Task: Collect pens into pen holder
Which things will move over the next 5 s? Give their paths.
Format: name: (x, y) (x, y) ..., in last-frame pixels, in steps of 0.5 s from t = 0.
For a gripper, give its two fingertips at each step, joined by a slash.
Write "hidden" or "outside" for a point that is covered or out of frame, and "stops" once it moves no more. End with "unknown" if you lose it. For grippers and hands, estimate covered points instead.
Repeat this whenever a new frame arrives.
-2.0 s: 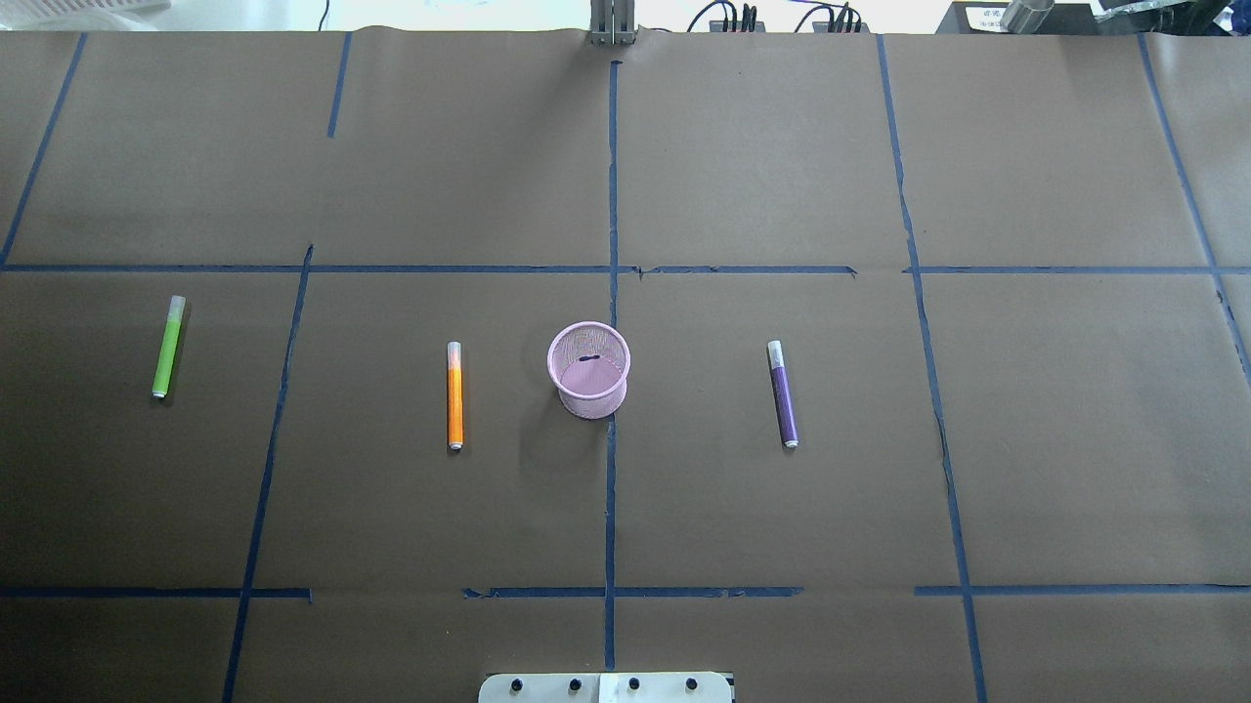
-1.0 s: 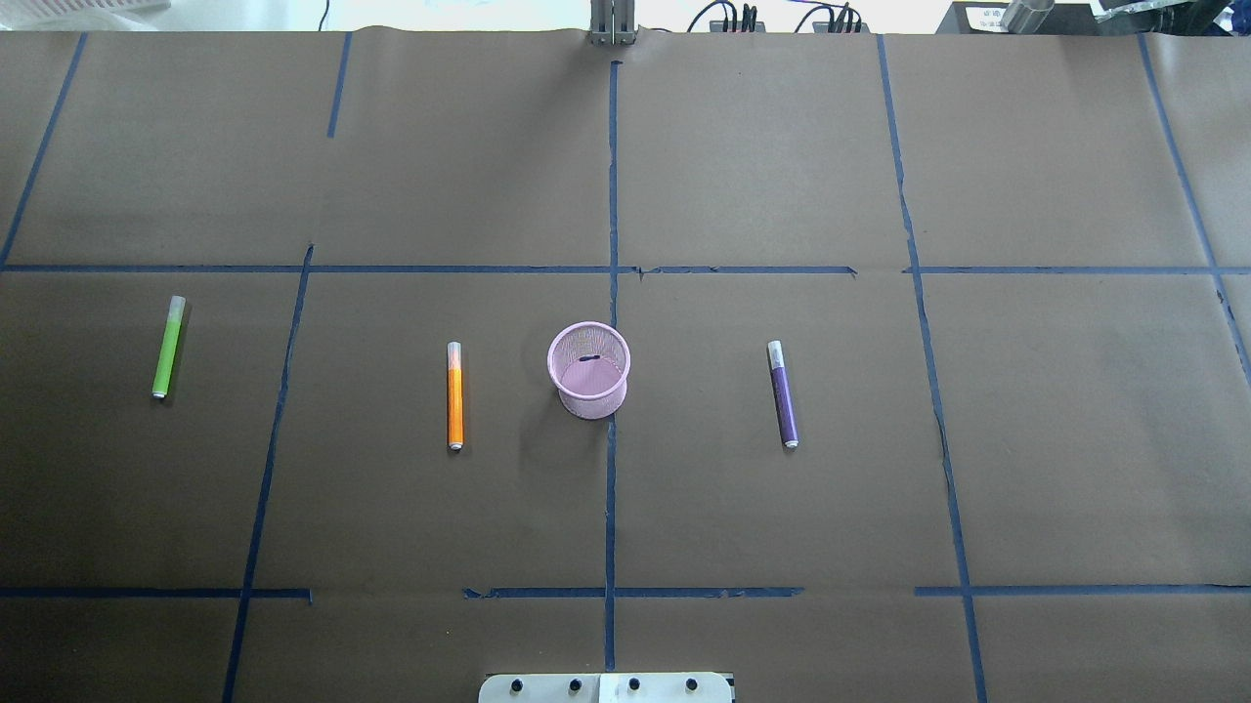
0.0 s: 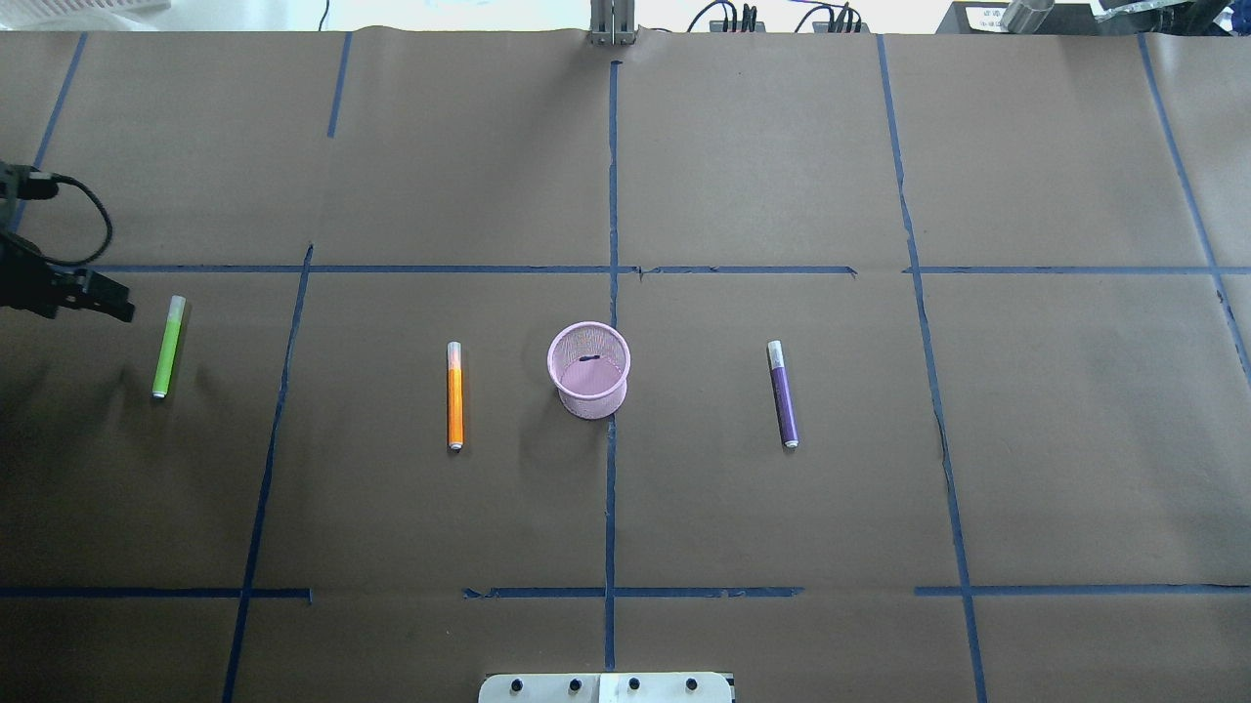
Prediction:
green highlighter pen: (168, 348) (168, 348) (169, 348) (174, 339) (187, 310) (332, 261) (486, 210) (607, 251) (620, 300) (604, 327) (594, 359)
robot's left gripper: (53, 308)/(124, 313) (117, 333)/(180, 337) (142, 334)/(183, 337) (160, 334)/(178, 335) (186, 297)/(198, 298) (290, 179)/(302, 182) (485, 182)/(497, 187) (615, 239)/(628, 245) (614, 282)/(626, 288) (604, 298)/(618, 305) (585, 303)/(641, 332)

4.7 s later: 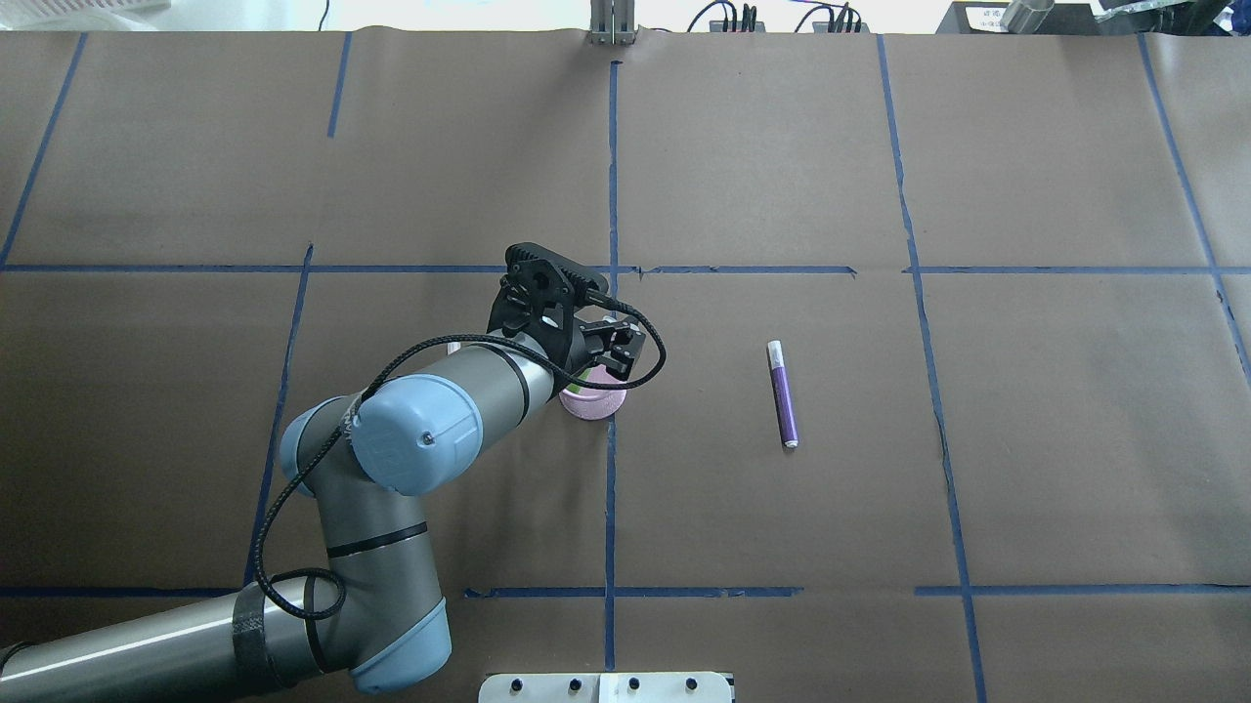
robot's left gripper: (596, 301)/(627, 316) (570, 298)/(635, 331) (472, 277)/(544, 306) (348, 263)/(425, 285) (263, 240)/(339, 265) stops

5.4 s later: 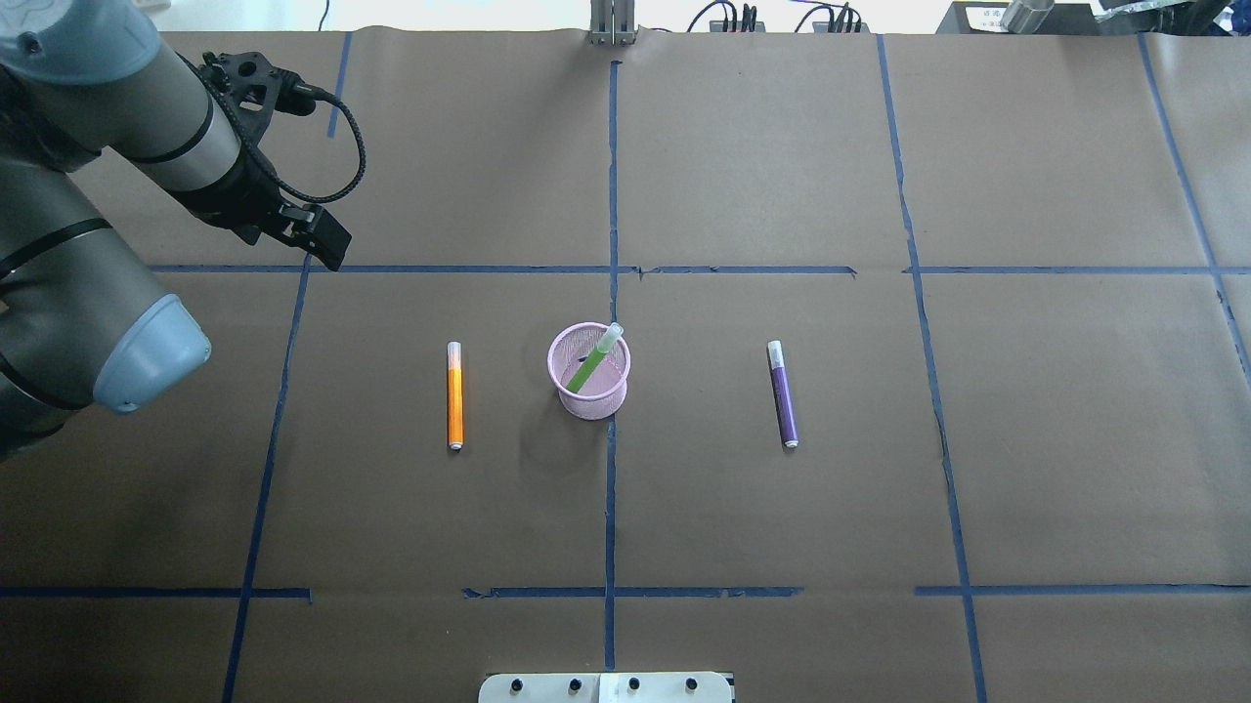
yellow highlighter pen: hidden hidden (1042, 128) (833, 152) (690, 229) (610, 302) hidden hidden hidden (565, 371) (565, 371)
robot's left gripper: (260, 239)/(336, 263) (265, 237)/(340, 261) (271, 237)/(347, 260) (282, 240)/(358, 261) (285, 239)/(361, 261) (287, 238)/(363, 259) (289, 238)/(365, 259) (293, 235)/(369, 255) (295, 233)/(371, 254) (306, 246)/(383, 263) (354, 288)/(431, 294)
robot's right gripper: outside (1225, 179)/(1238, 174) (1022, 100)/(1035, 97) (819, 130)/(833, 131) (672, 211)/(688, 211) (592, 279)/(608, 278) (582, 321)/(597, 320) (584, 330)/(599, 328) (562, 324)/(613, 320) (569, 289)/(651, 284) (686, 217)/(766, 210)

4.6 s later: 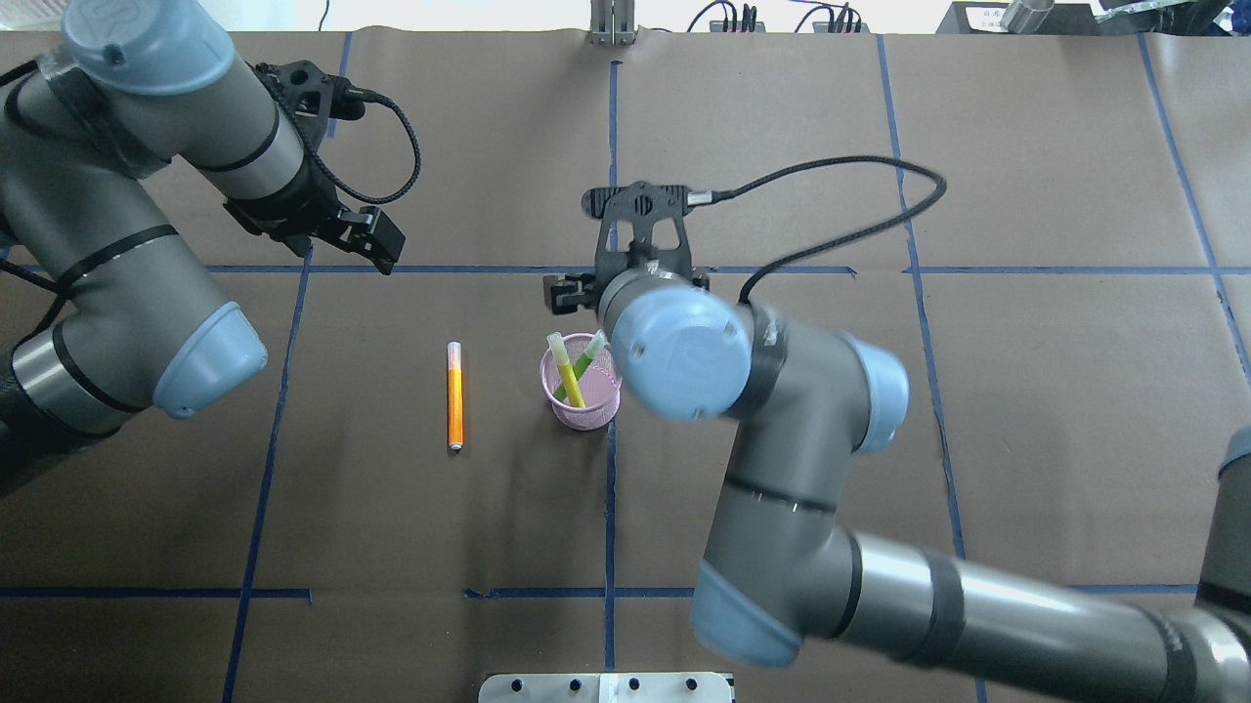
orange highlighter pen: (455, 396) (455, 396) (455, 396) (455, 396) (454, 396) (453, 393) (473, 354) (531, 286) (565, 270) (576, 299) (584, 326)
robot's left gripper: (310, 250)/(387, 267) (363, 297)/(439, 301) (406, 354)/(468, 352) (427, 379)/(471, 377) (430, 382)/(464, 380) (446, 379)/(458, 379) (467, 337)/(480, 337) (528, 245)/(541, 248) (579, 260)/(593, 262) (583, 288)/(598, 290) (579, 305)/(592, 307)
robot's right gripper: (581, 279)/(662, 274) (706, 209)/(786, 202) (818, 182)/(895, 173) (834, 184)/(911, 175) stops

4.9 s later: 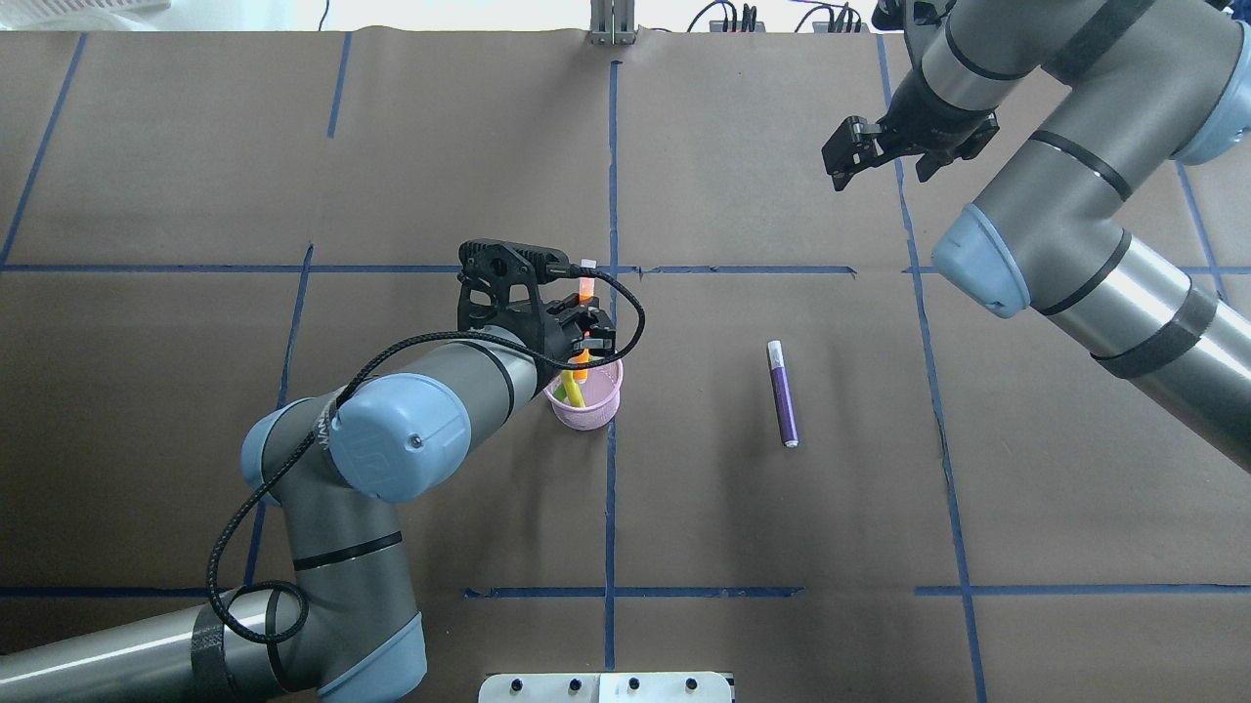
orange highlighter pen: (584, 322) (581, 344) (578, 365) stops
purple highlighter pen: (782, 394) (782, 394) (782, 394) (782, 394) (782, 394) (782, 394) (782, 394) (782, 394) (780, 393) (772, 370) (751, 293)
robot's left gripper: (579, 302)/(592, 305) (574, 311)/(596, 315) (550, 304)/(623, 322) (499, 267)/(574, 287) (398, 260)/(475, 272) (330, 252)/(408, 271) stops
robot's right gripper: (838, 185)/(915, 176) (838, 184)/(915, 176) (837, 185)/(914, 177) (827, 197)/(903, 188) (779, 261)/(855, 256) (750, 330)/(818, 328) (767, 369)/(810, 367) (773, 389)/(811, 387) (766, 395)/(798, 392) (772, 387)/(785, 386) (743, 294)/(758, 295)

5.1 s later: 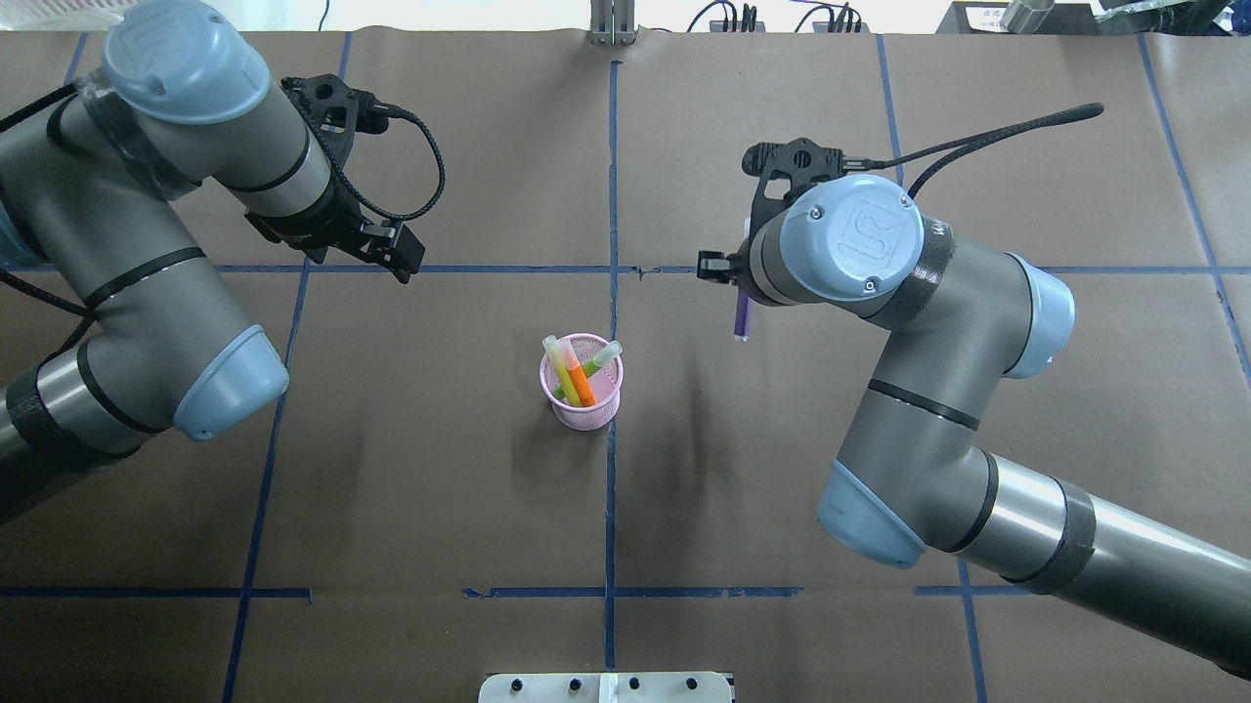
purple highlighter pen: (747, 275) (676, 218) (649, 264) (623, 311) (587, 360) hidden (581, 373) stops
robot's left gripper: (327, 257)/(404, 276) (332, 267)/(409, 286) (336, 270)/(412, 288) (337, 270)/(413, 288) (340, 269)/(416, 286) (340, 267)/(417, 285) (331, 258)/(408, 275) (237, 193)/(314, 216) (19, 135)/(91, 168) outside outside
robot's right gripper: (736, 277)/(751, 278) (668, 218)/(683, 223) (614, 272)/(631, 276) (601, 325)/(616, 327) (584, 337)/(625, 343) (569, 321)/(649, 333) (640, 247)/(720, 257) (829, 178)/(909, 171) (1104, 176)/(1175, 154) outside outside

